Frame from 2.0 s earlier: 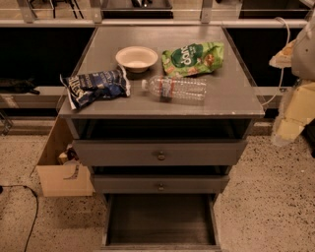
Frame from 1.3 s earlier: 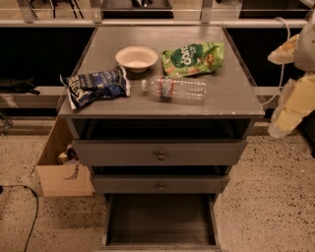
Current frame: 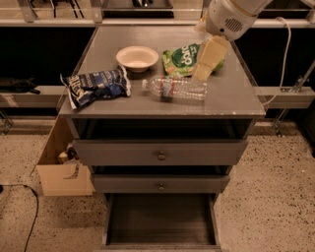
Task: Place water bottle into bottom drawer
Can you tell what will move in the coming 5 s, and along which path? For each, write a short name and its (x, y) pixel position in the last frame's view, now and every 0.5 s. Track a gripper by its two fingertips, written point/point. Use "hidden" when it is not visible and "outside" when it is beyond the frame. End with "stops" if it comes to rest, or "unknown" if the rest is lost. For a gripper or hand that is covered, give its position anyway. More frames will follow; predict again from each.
clear plastic water bottle: (176, 88) (176, 88) (176, 88) (176, 88) (176, 88) (173, 87) (171, 84) (170, 83) (169, 83) (172, 79) (183, 66)
robot gripper with yellow fingers: (195, 85)/(195, 28) (187, 88)/(188, 34) (190, 88)/(191, 32) (190, 93)/(192, 44) (189, 99)/(192, 57) (185, 101)/(190, 65) (185, 95)/(188, 74) (185, 94)/(188, 75) (185, 94)/(188, 76) (190, 90)/(193, 71) (204, 78)/(206, 57)

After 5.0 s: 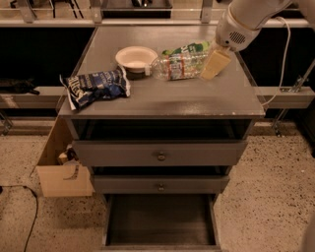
clear plastic water bottle: (183, 66) (199, 78) (205, 82) (204, 90) (216, 115) (221, 148) (218, 152) (215, 169) (213, 189) (209, 194) (206, 196)
robot gripper with yellow fingers: (204, 78)/(206, 57) (223, 92)/(224, 68) (230, 97)/(231, 72) (228, 107)/(230, 82) (236, 135)/(239, 110) (242, 168)/(244, 144) (240, 173)/(243, 149) (238, 190)/(240, 167) (233, 212)/(236, 188) (230, 216)/(232, 195) (224, 217)/(226, 198)

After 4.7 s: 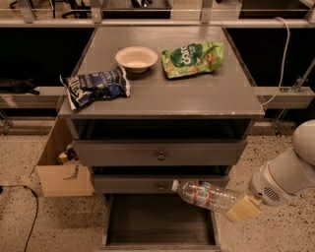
clear plastic water bottle: (208, 196) (204, 196) (201, 196) (199, 197) (194, 201) (181, 205) (178, 205) (181, 202) (185, 198) (179, 199) (170, 206)
robot gripper with yellow fingers: (229, 218)/(231, 197) (221, 217)/(224, 198) (214, 216)/(217, 199) (212, 217)/(215, 200) (207, 221)/(210, 205) (193, 223)/(196, 207) (189, 223)/(192, 208) (189, 222)/(193, 207) (190, 218)/(195, 204) (185, 219)/(189, 205) (176, 223)/(180, 210)

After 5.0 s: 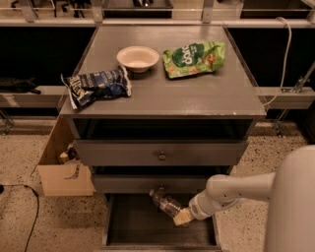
clear plastic water bottle: (170, 206) (168, 209) (166, 210) (163, 211) (162, 211) (161, 211) (163, 216) (166, 220) (165, 221) (163, 223) (162, 225)
robot gripper with yellow fingers: (176, 223)/(180, 210) (173, 226)/(177, 212) (171, 226)/(174, 213) (168, 226)/(172, 213) (167, 225)/(171, 213) (167, 225)/(171, 213) (169, 229)/(172, 217) (170, 232)/(174, 220) (169, 234)/(173, 221) (167, 237)/(171, 224) (166, 240)/(170, 227)

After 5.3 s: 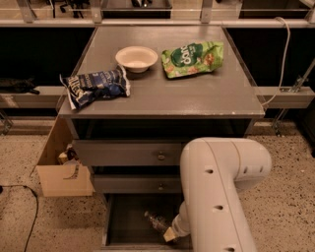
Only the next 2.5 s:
robot gripper with yellow fingers: (166, 241)/(170, 228) (164, 241)/(168, 229) (163, 241)/(167, 229) (160, 242)/(169, 228) (157, 243)/(171, 226) (156, 244)/(172, 225)

